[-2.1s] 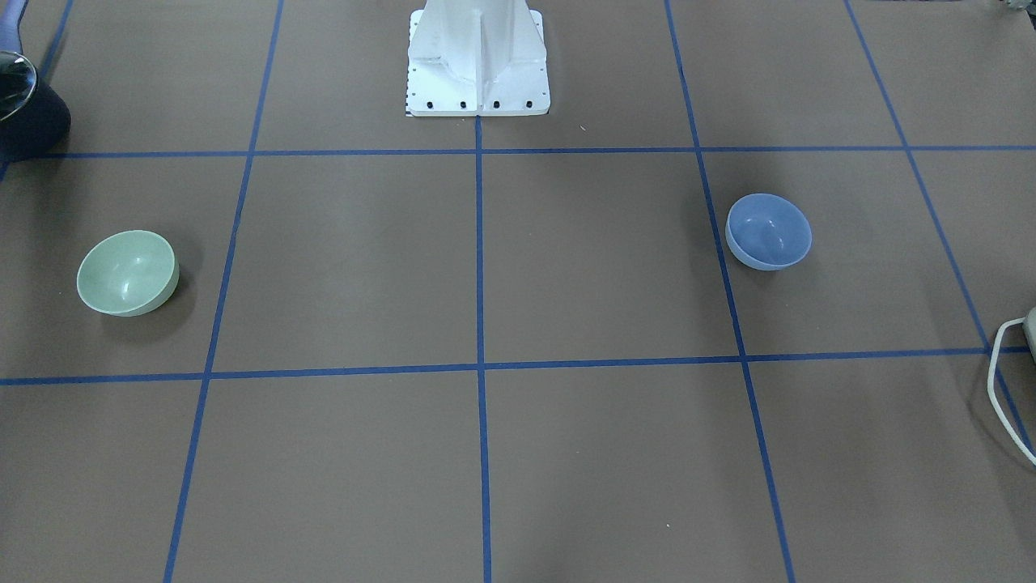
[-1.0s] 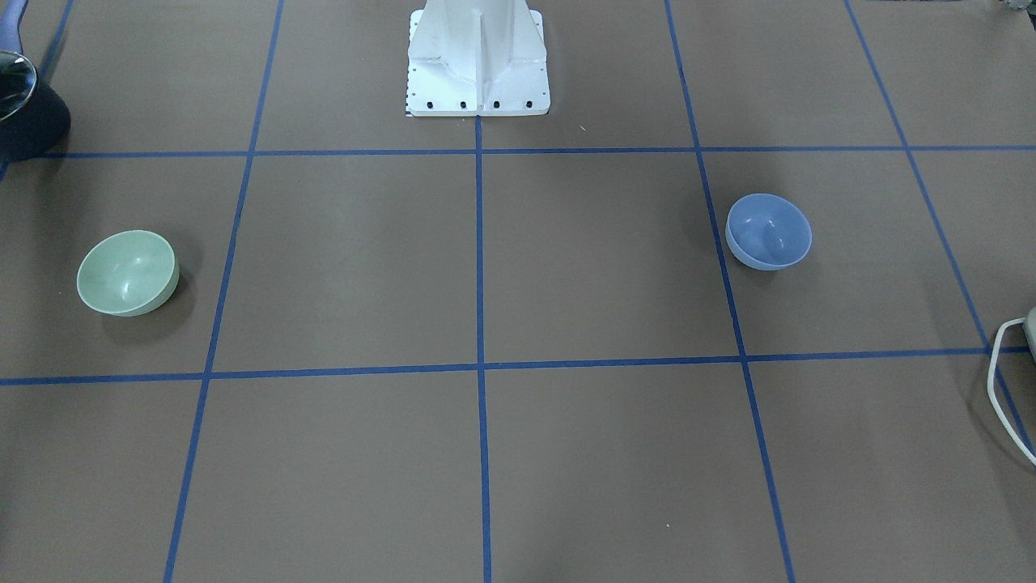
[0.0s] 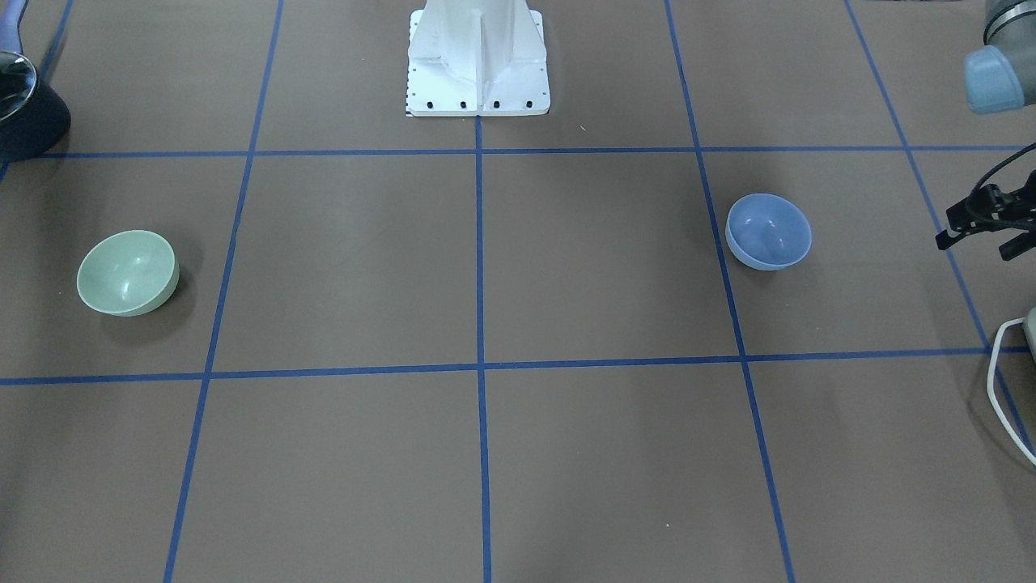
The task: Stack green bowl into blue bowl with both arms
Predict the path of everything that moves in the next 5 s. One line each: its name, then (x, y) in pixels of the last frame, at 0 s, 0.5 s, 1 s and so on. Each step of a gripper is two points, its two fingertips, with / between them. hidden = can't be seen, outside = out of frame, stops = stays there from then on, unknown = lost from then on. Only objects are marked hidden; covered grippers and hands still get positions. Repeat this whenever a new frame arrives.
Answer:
blue bowl: (767, 232) (767, 232) (767, 232) (767, 232) (767, 231) (765, 230) (764, 229) (758, 229) (726, 233) (679, 240) (589, 254)
robot's left gripper: (1001, 254)/(941, 244) (934, 251)/(879, 241) (877, 246)/(828, 236) (851, 243)/(805, 233) (837, 236)/(799, 226) (817, 235)/(798, 230) (810, 234)/(794, 231) (797, 232)/(795, 232) (777, 226)/(776, 225) (722, 239)/(720, 239) (620, 245)/(618, 245)

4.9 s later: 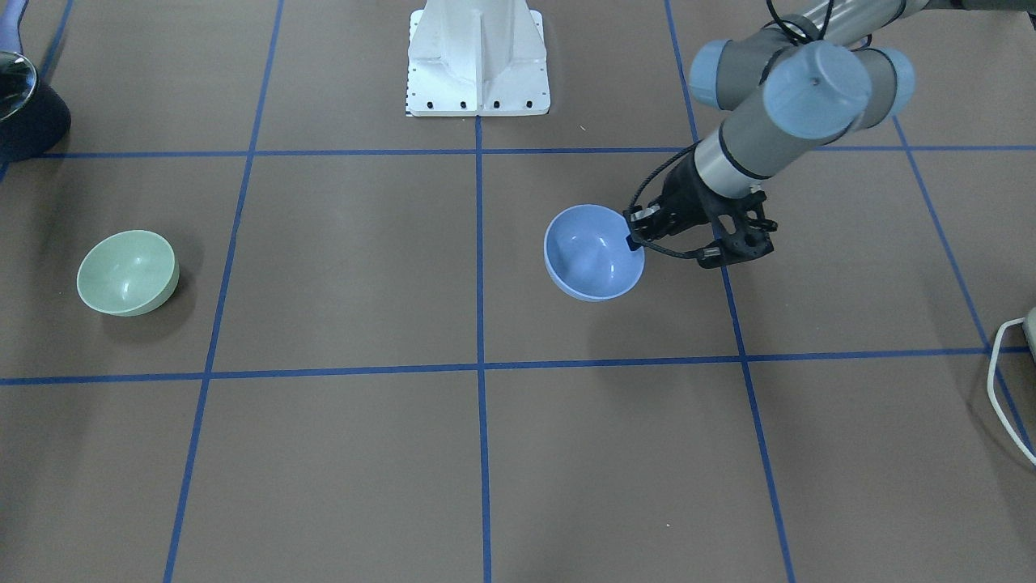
blue bowl: (594, 253) (553, 260) (513, 268) (482, 274) stops
robot's left gripper: (635, 246)/(633, 246) (556, 253)/(554, 254) (532, 266)/(530, 267) (524, 267)/(522, 268) (524, 268)/(522, 269) (534, 264)/(508, 267) (569, 271)/(514, 277) (652, 308)/(593, 312) (681, 320)/(620, 324) stops
robot's right gripper: outside (3, 277)/outside (25, 271)/outside (28, 270)/outside (28, 270)/outside (29, 270)/outside (42, 270)/outside (82, 273)/(22, 292) (97, 273)/(43, 295) (97, 275)/(45, 298) (102, 275)/(56, 295)

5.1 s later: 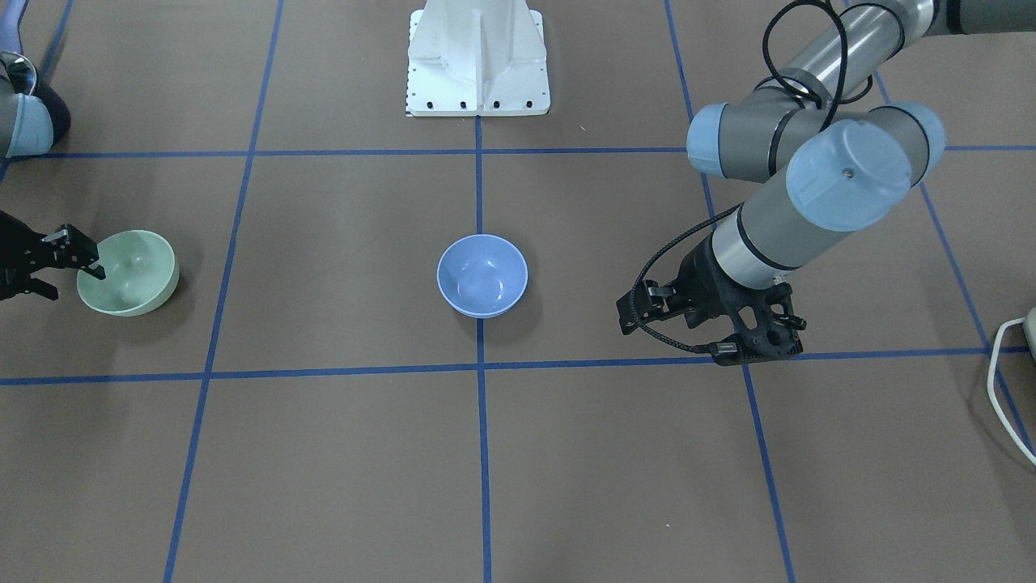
green bowl: (128, 274) (128, 274) (135, 274) (143, 275) (147, 276) (146, 278) (146, 279) (154, 280) (172, 284) (241, 288) (311, 293)
robot's left gripper: (685, 323)/(625, 328) (685, 324)/(625, 329) (686, 324)/(625, 329) (686, 324)/(626, 329) (688, 324)/(628, 329) (690, 325)/(630, 329) (691, 326)/(631, 330) (691, 326)/(631, 331) (692, 327)/(632, 331) (724, 331)/(663, 333) (774, 339)/(714, 337)
robot's right gripper: (103, 275)/(58, 295) (100, 280)/(74, 291) (95, 285)/(87, 289) (107, 291)/(101, 294) (106, 293)/(100, 295) (105, 293)/(101, 295) (104, 294)/(102, 295) (112, 293)/(109, 294) (129, 300)/(126, 302) (184, 315)/(181, 316) (260, 312)/(257, 312)

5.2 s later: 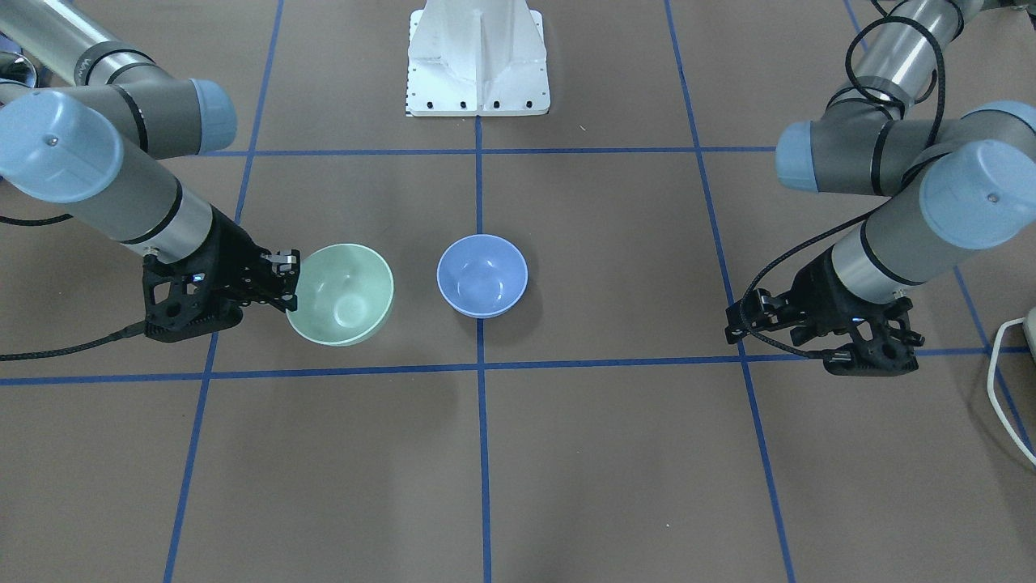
green bowl: (340, 295) (426, 278) (456, 272) (480, 266) (482, 266) (483, 266) (485, 267) stops
robot's right gripper: (296, 306)/(293, 307) (384, 285)/(381, 286) (419, 273)/(417, 274) (436, 269)/(433, 269) (441, 267)/(438, 267) (441, 269)/(438, 270) (442, 270)/(439, 271) (449, 278)/(444, 278) (455, 275)/(440, 278) (467, 265)/(412, 274) (453, 255)/(392, 267)

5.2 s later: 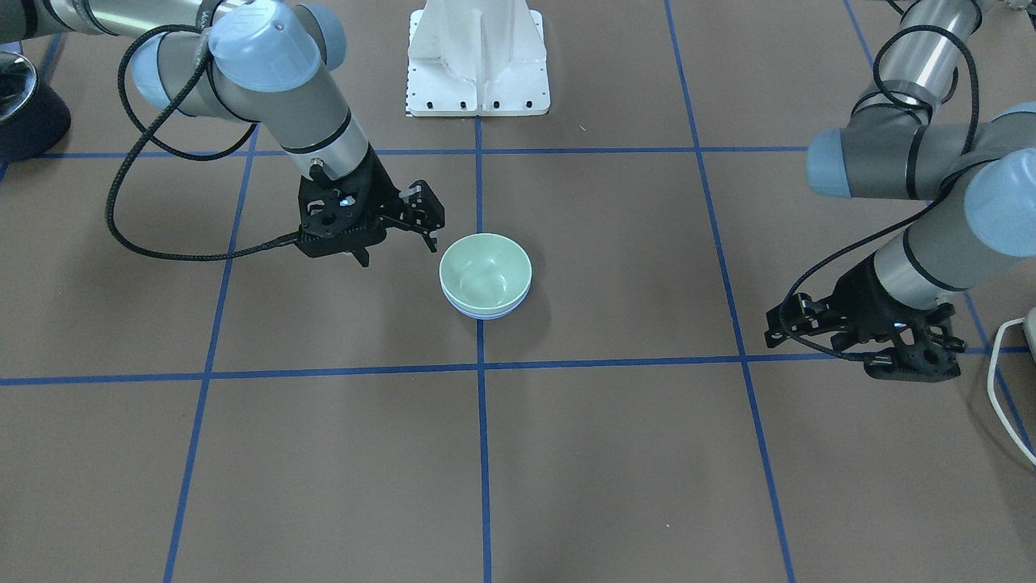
robot's left gripper: (829, 346)/(768, 341) (944, 349)/(878, 339) (1034, 327)/(966, 316) outside/(993, 296) outside/(1001, 289) outside/(1002, 274) outside/(1003, 259) outside/(1002, 259) outside/(1004, 254) outside/(1007, 243) outside/(1007, 242)
robot's right gripper: (435, 250)/(373, 264) (399, 261)/(336, 274) (310, 298)/(244, 312) (159, 333)/(86, 346) outside outside outside outside outside stops

